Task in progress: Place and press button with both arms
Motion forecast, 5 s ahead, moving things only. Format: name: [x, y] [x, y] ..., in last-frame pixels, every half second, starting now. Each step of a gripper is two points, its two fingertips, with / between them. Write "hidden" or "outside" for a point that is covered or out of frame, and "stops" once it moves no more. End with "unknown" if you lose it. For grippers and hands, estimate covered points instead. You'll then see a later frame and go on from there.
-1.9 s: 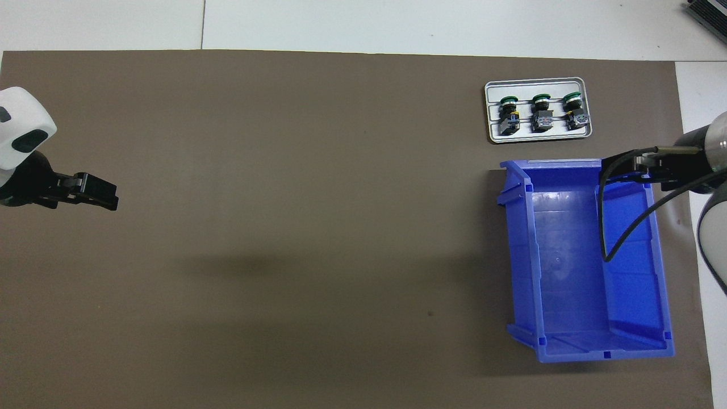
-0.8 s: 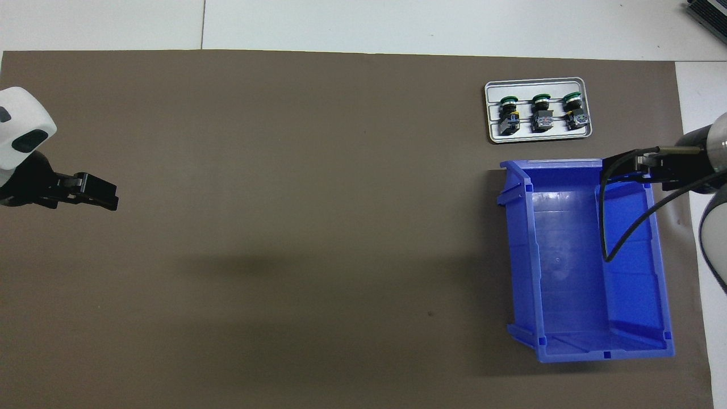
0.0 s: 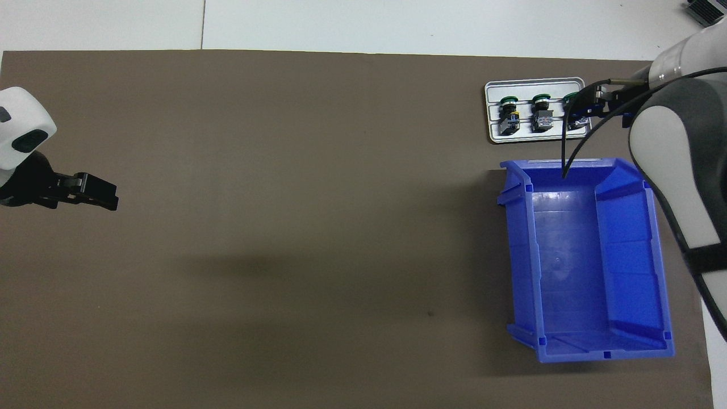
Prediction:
robot's right gripper: [619, 116]/[570, 111] [589, 90]/[547, 88] [572, 93]/[537, 93] [562, 93]/[531, 94] [562, 93]/[534, 94] [554, 100]/[528, 100] [550, 98]/[534, 98] [563, 84]/[546, 83] [528, 95]/[511, 88] [456, 121]/[442, 108] [377, 163]/[369, 145]

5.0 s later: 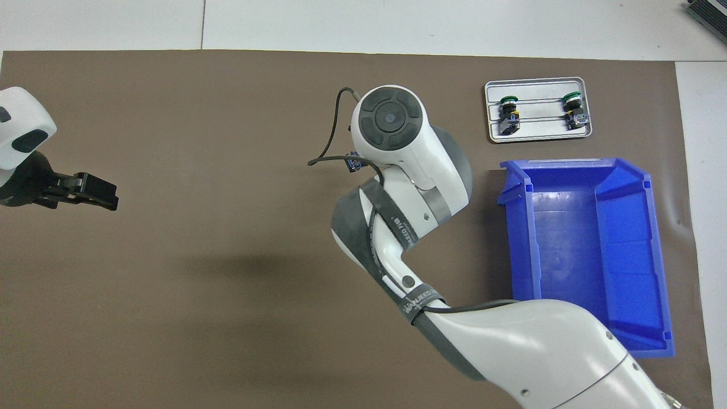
robot's right gripper: [381, 160]/[373, 143] [342, 195]/[339, 176] [327, 208]/[327, 190] [323, 223]/[322, 206] [320, 229]/[319, 204] [321, 224]/[321, 184] [375, 192]/[368, 146] [447, 177]/[429, 130] [546, 185]/[510, 144] [621, 181]/[568, 162] [657, 179]/[597, 173]

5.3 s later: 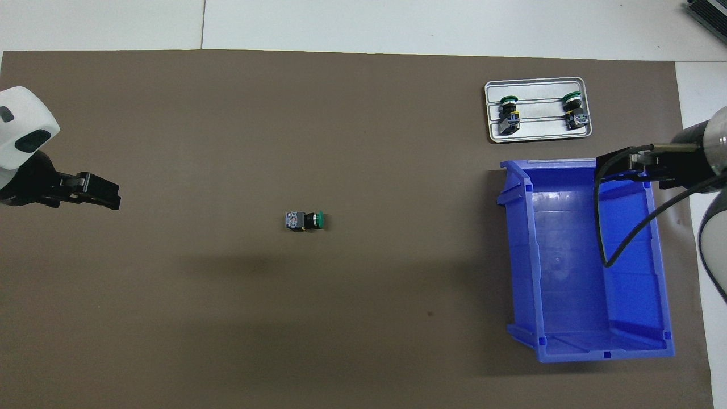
robot's left gripper: [118, 194]/[61, 191] [138, 200]/[88, 180] [164, 210]/[135, 167] [204, 216]/[194, 166] [255, 223]/[250, 175] [281, 230]/[279, 185] [313, 238]/[310, 197] [317, 236]/[313, 197] [317, 240]/[312, 203] [319, 239]/[315, 205] [318, 227]/[316, 209]

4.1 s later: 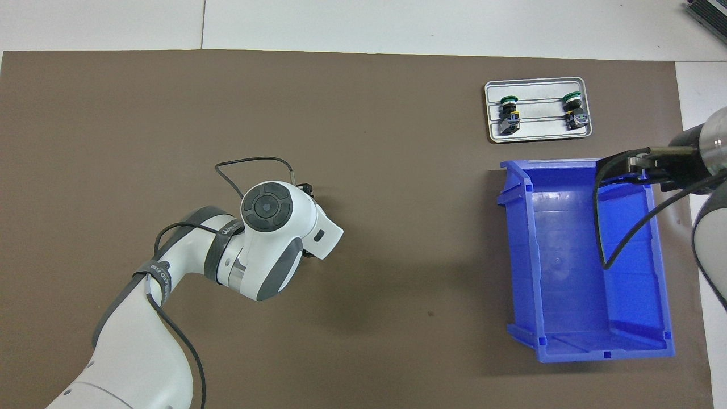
green push button: hidden hidden hidden hidden hidden [250, 177] [221, 185] [197, 195] [203, 206] [246, 210] [280, 204]
robot's left gripper: [317, 239]/[313, 203] [320, 237]/[316, 206] [318, 224]/[316, 211] [313, 217]/[310, 204] [287, 188]/[282, 174] [254, 184]/[249, 170] [192, 181]/[189, 167] [186, 197]/[182, 184] [211, 216]/[205, 203] [272, 207]/[265, 195] [290, 200]/[281, 188]

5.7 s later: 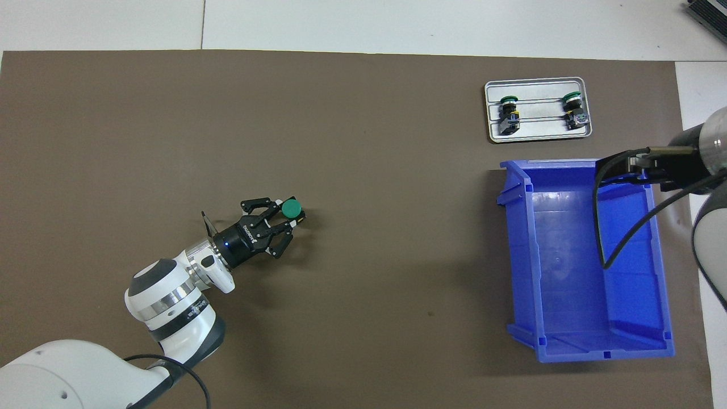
robot's left gripper: [304, 210]/[296, 198] [304, 215]/[291, 196] [304, 225]/[283, 193] [288, 230]/[269, 199] [240, 216]/[223, 185] [206, 169]/[193, 138] [198, 145]/[182, 119] [263, 169]/[245, 156] [275, 188]/[268, 184] [291, 210]/[291, 209] [295, 214]/[294, 214]

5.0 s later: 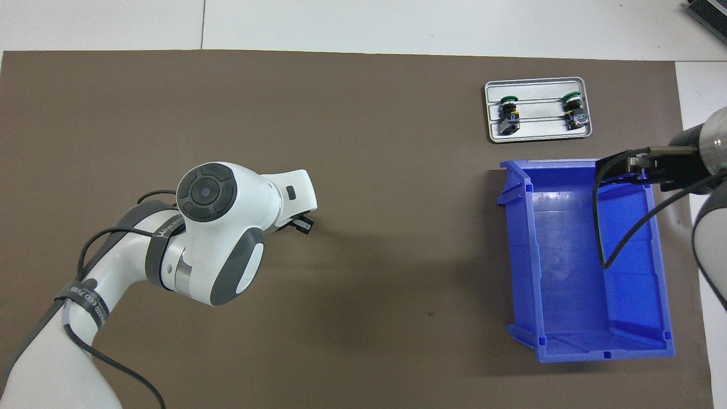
robot's left gripper: [295, 215]/[294, 214] [297, 215]/[295, 214] [294, 201]/[286, 197] [203, 172]/[191, 169] [109, 156]/[68, 151] [99, 171]/[39, 165] [100, 176]/[40, 171] [91, 179]/[32, 171] stops
robot's right gripper: [661, 183]/[600, 179] [661, 183]/[600, 179] [661, 183]/[600, 179] [661, 183]/[600, 179] [655, 183]/[595, 179] [587, 187]/[531, 173] [460, 211]/[417, 186] [380, 234]/[348, 204] [328, 227]/[302, 196] [310, 216]/[284, 187] [309, 219]/[285, 192]

